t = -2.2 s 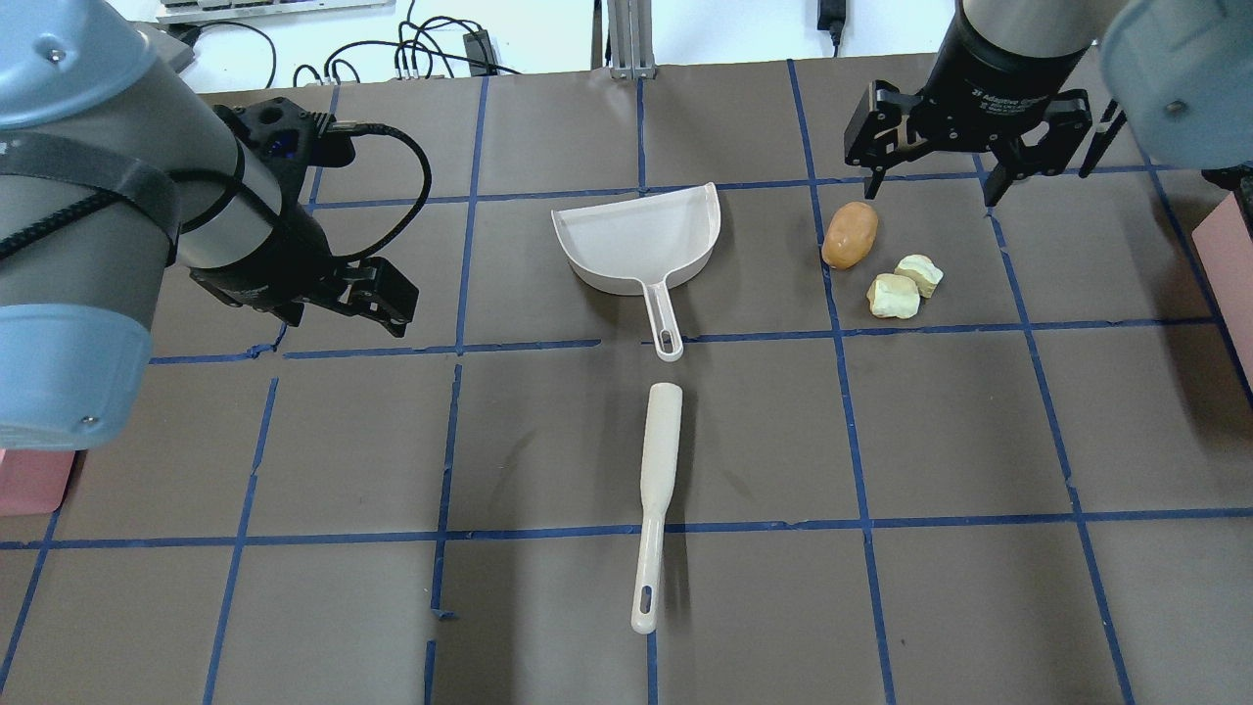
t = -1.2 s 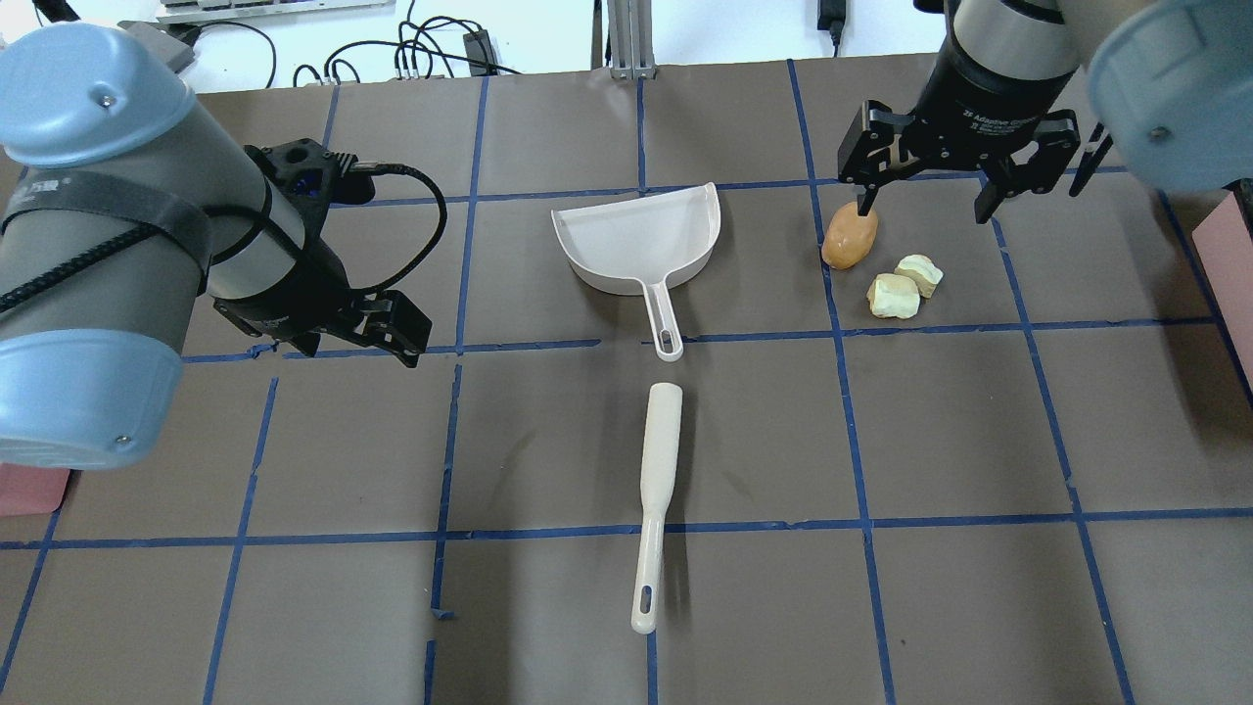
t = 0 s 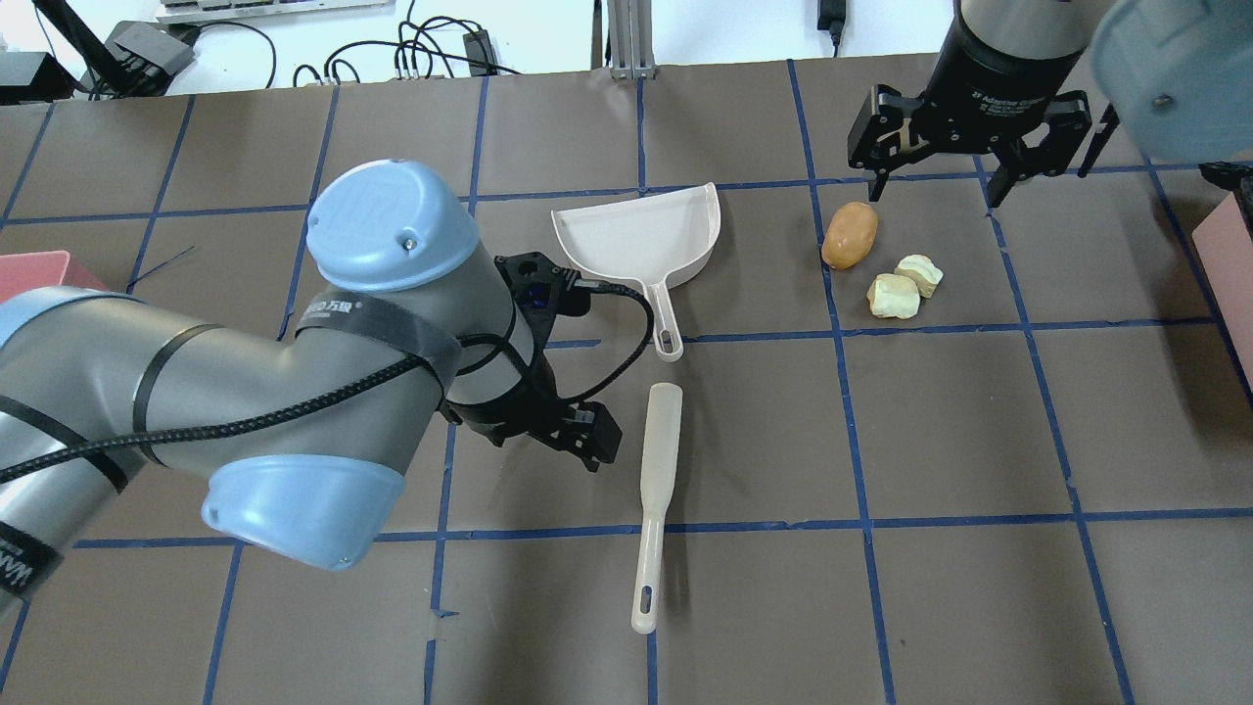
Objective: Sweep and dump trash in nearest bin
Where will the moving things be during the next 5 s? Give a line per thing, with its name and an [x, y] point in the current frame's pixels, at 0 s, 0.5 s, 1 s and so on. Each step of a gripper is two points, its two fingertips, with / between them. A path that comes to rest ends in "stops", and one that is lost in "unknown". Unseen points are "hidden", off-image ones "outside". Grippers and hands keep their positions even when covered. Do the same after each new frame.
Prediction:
white hand brush: [656, 503] [656, 503] [656, 503] [656, 503] [656, 503] [656, 503] [655, 503] [651, 501] [649, 490] [628, 505] [587, 504]
robot's left gripper: [505, 438]/[591, 460] [580, 487]/[662, 501] [606, 495]/[688, 498] [614, 513]/[695, 513] [616, 522]/[695, 527] [622, 534]/[696, 541] [630, 544]/[683, 550] [637, 542]/[653, 544] [639, 529]/[656, 531] [612, 551]/[631, 554] [575, 559]/[594, 562]
robot's right gripper: [876, 195]/[984, 202] [878, 202]/[989, 214] [877, 210]/[989, 217] [869, 213]/[978, 212] [861, 218]/[967, 218] [854, 218]/[960, 219] [855, 218]/[961, 219] [856, 216]/[962, 218] [832, 222]/[933, 225] [751, 224]/[839, 226] [675, 272]/[751, 266]

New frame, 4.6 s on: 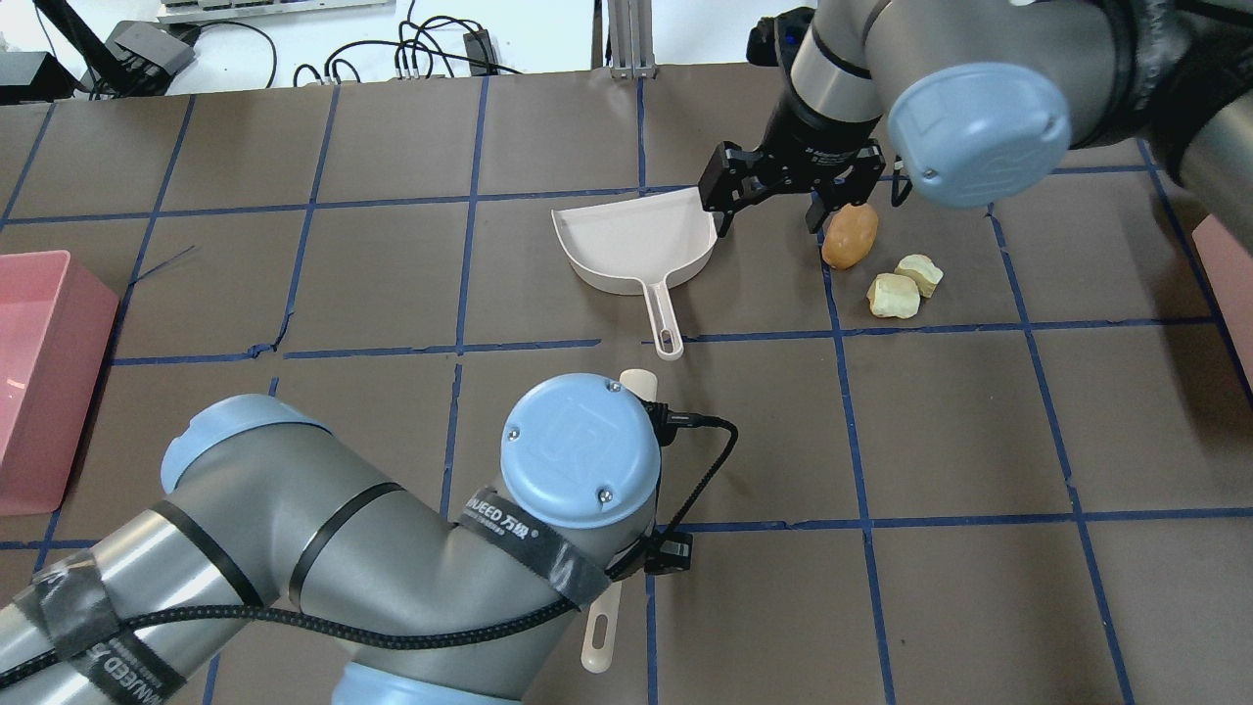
white dustpan: [640, 251] [640, 251] [640, 251] [640, 251] [640, 251] [640, 251] [637, 252] [639, 244] [677, 213] [772, 179] [893, 188]
white hand brush: [619, 513] [577, 500] [551, 487] [533, 478] [533, 478] [528, 478] [524, 479] [524, 479] [529, 479] [548, 458] [601, 386]
robot's left gripper: [604, 559]/[624, 562] [561, 550]/[580, 553] [517, 518]/[535, 523] [511, 517]/[529, 522] [512, 519]/[529, 524] [494, 515]/[511, 521] [466, 510]/[484, 517] [451, 503]/[468, 512] [496, 526]/[514, 532] [506, 510]/[524, 516] [562, 462]/[580, 465]
robot's right gripper: [724, 231]/[809, 229] [659, 287]/[734, 281] [624, 329]/[691, 318] [628, 323]/[690, 312] [629, 330]/[695, 320] [630, 335]/[694, 327] [637, 334]/[686, 328] [650, 330]/[674, 327] [694, 291]/[719, 288] [838, 231]/[860, 221] [1028, 205]/[1042, 189]

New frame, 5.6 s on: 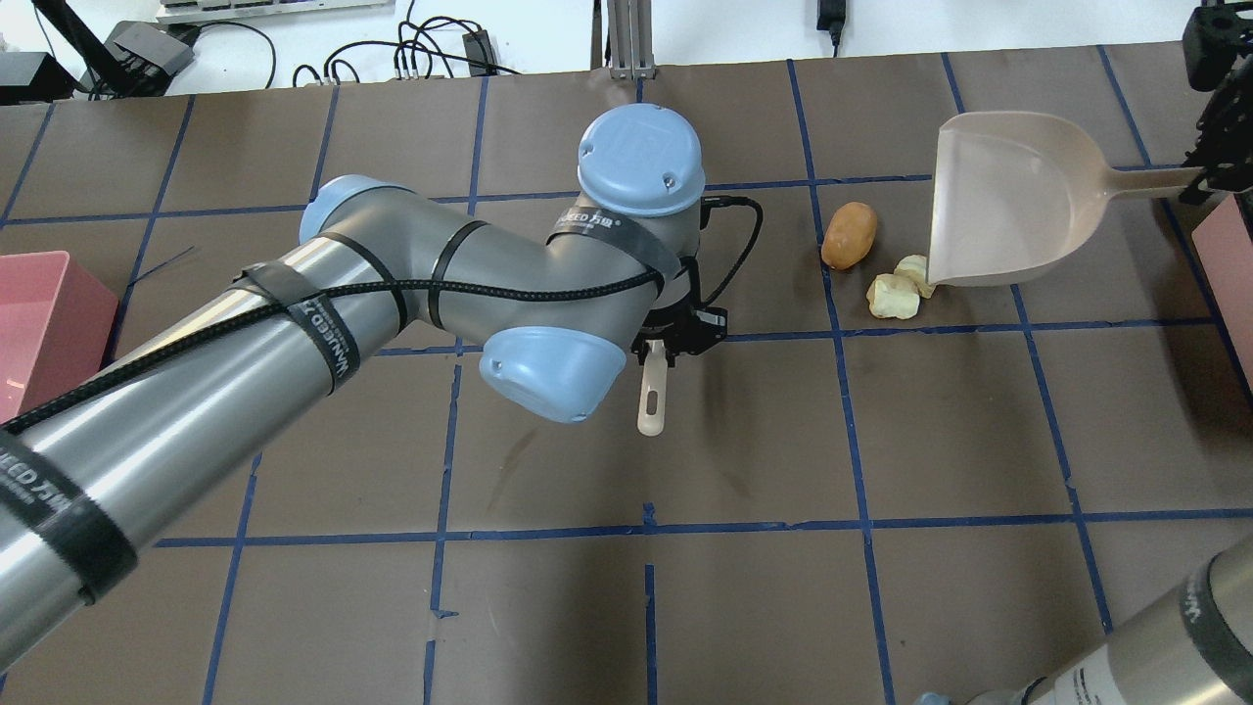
white dustpan: [1032, 198] [1071, 265] [1057, 276] [1036, 272] [1027, 270] [1022, 266] [1018, 266] [1014, 266] [1010, 266] stops
white hand brush: [662, 304] [738, 260] [794, 238] [807, 231] [808, 233] [808, 243] [840, 265] [871, 286] [902, 295] [929, 283] [961, 273]
orange-brown bread roll: [848, 235] [848, 235] [848, 235] [848, 235] [848, 235] [852, 233] hidden hidden hidden hidden [936, 221]
robot's left gripper: [649, 357]/[666, 358] [737, 308]/[753, 308] [786, 285]/[802, 285] [796, 274]/[811, 275] [796, 276]/[811, 277] [789, 289]/[804, 291] [800, 310]/[815, 311] [846, 341]/[862, 342] [883, 344]/[899, 345] [907, 333]/[923, 335] [937, 312]/[954, 314]
robot's right gripper: [1186, 204]/[1184, 184] [1235, 243]/[1222, 225] [1211, 247]/[1197, 230] [1184, 253]/[1173, 235] [1173, 252]/[1163, 234] [1168, 251]/[1159, 233] [1164, 252]/[1155, 234] [1164, 252]/[1155, 233] [1153, 252]/[1145, 234] [1144, 253]/[1135, 235] [1140, 255]/[1131, 237]

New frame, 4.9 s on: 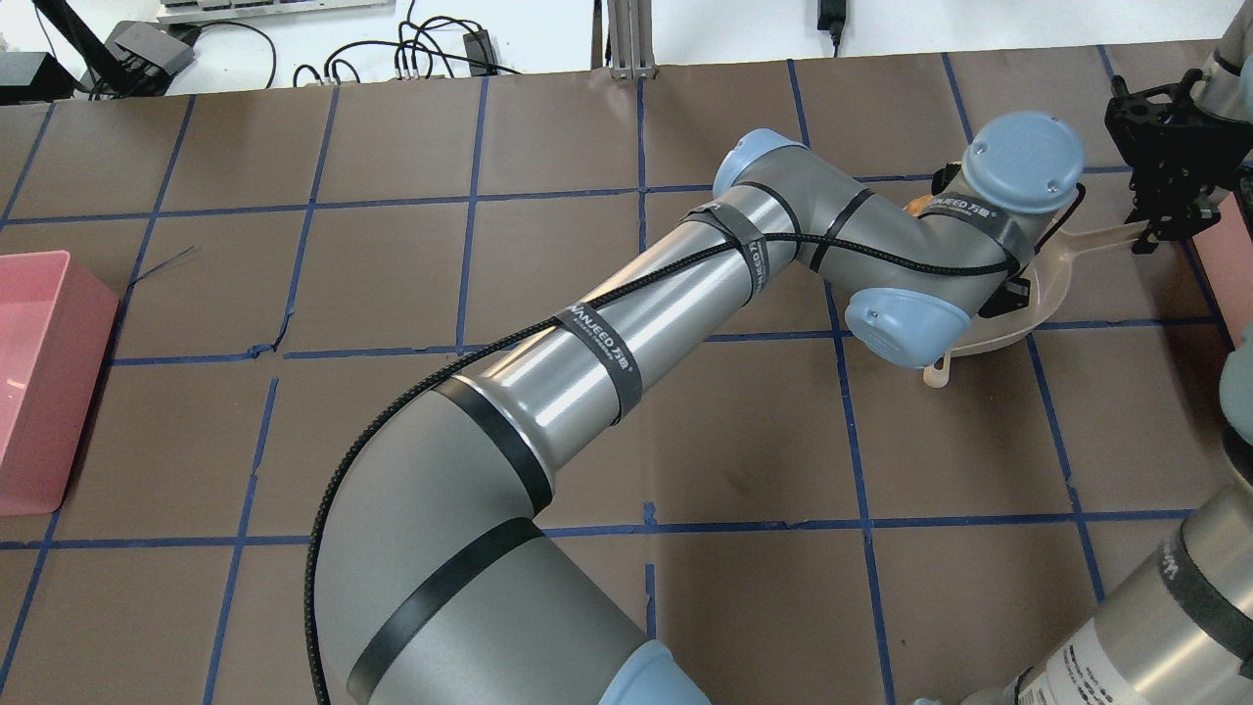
white dustpan: [1000, 264] [1000, 264] [1003, 252] [1029, 205] [1151, 173] hidden hidden hidden hidden hidden hidden
white hand brush: [952, 274] [989, 269] [947, 247] [827, 214] [727, 290] [675, 390] [655, 457] [648, 503] [649, 531] stops
orange-brown bread roll: [930, 221] [953, 219] hidden [994, 153] [1163, 135] hidden hidden hidden hidden hidden hidden
larger pale bread chunk: hidden hidden hidden [992, 230] [1133, 213] hidden hidden hidden hidden hidden hidden
smaller pale bread chunk: hidden hidden hidden [981, 174] [1116, 161] hidden hidden hidden hidden hidden hidden
robot's left gripper: [930, 314]/[946, 316] [976, 314]/[994, 317] [921, 314]/[939, 318] [795, 279]/[812, 283] [693, 350]/[711, 353] [671, 465]/[690, 462] [647, 527]/[665, 524] [639, 556]/[657, 555] [640, 574]/[659, 573] stops
robot's right gripper: [1141, 255]/[1132, 237] [1137, 256]/[1128, 238] [1143, 258]/[1136, 239] [1155, 245]/[1151, 226] outside outside outside outside outside outside outside

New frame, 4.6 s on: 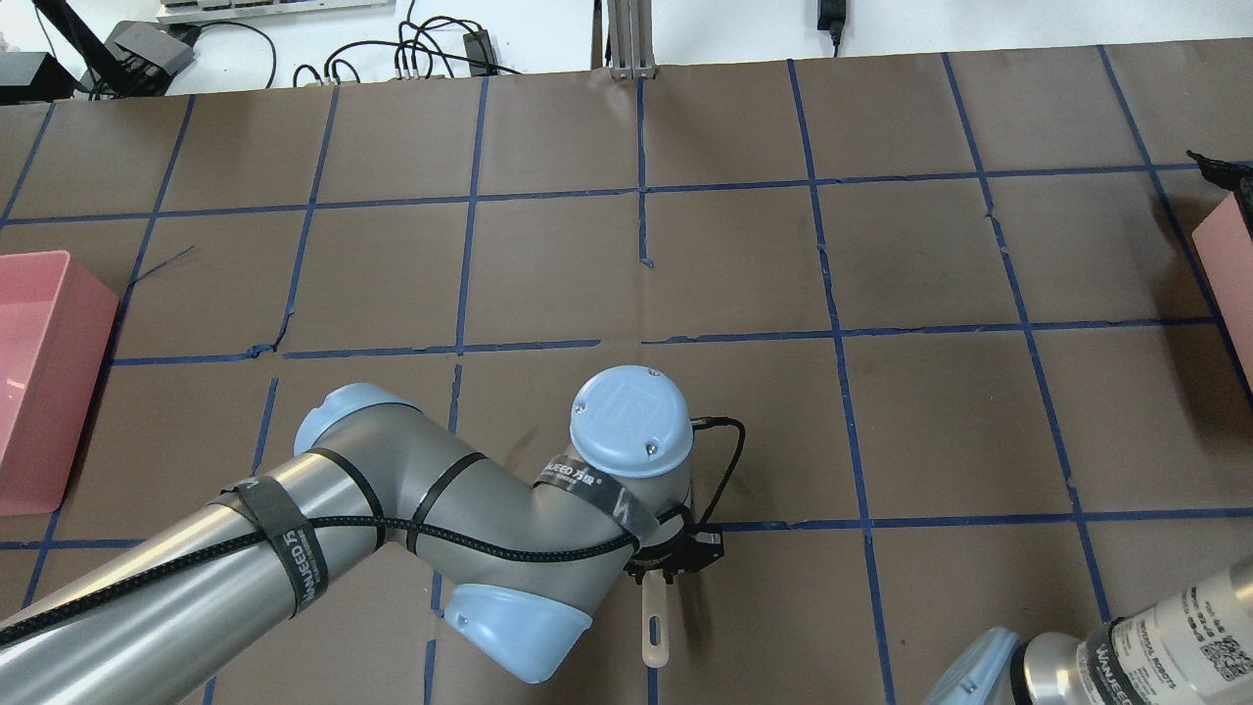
white dustpan: hidden hidden hidden hidden hidden hidden hidden [1094, 139] [991, 139] [882, 148] [808, 159]
robot's left gripper: [645, 575]/[663, 575] [647, 575]/[664, 574] [647, 575]/[665, 575] [647, 576]/[664, 575] [647, 576]/[664, 575] [646, 576]/[664, 576] [645, 578]/[662, 577] [645, 578]/[663, 578] [627, 577]/[681, 576] [616, 567]/[700, 563] [618, 523]/[705, 521]
robot's right gripper: outside outside outside outside outside outside outside outside [1093, 186]/[1114, 177] [941, 197]/[967, 192] [839, 207]/[866, 204]

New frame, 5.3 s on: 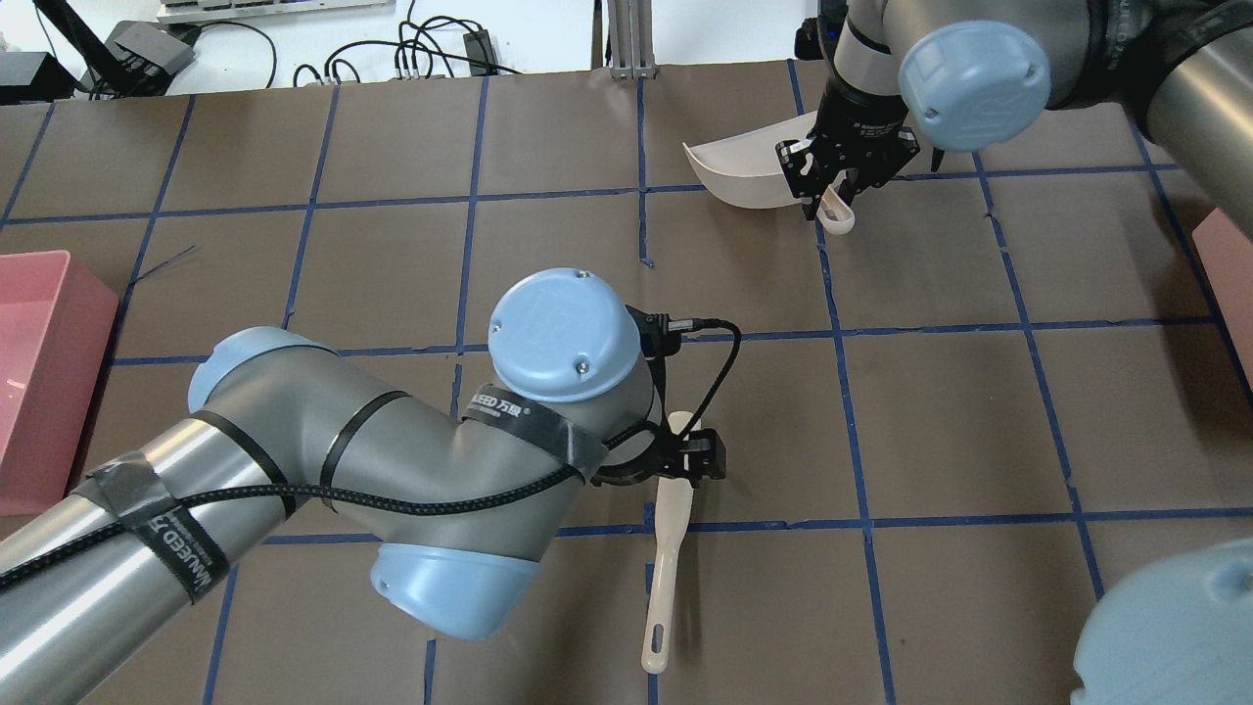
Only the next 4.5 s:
white dustpan: [769, 166] [710, 184] [674, 207] [646, 227] [632, 242] [636, 244] stops
robot's left gripper: [603, 478]/[691, 479] [523, 396]/[608, 408] [418, 343]/[501, 366] [397, 349]/[482, 375] [388, 348]/[474, 374] [351, 334]/[441, 359] [328, 306]/[422, 328] [326, 292]/[421, 312] [318, 289]/[415, 308] [306, 310]/[405, 328]
robot's right gripper: [809, 216]/[836, 213] [752, 236]/[779, 234] [683, 271]/[709, 271] [656, 294]/[682, 294] [635, 311]/[660, 311] [637, 313]/[663, 314] [640, 322]/[669, 322] [637, 297]/[708, 298] [769, 210]/[858, 217] [854, 212]/[960, 216]

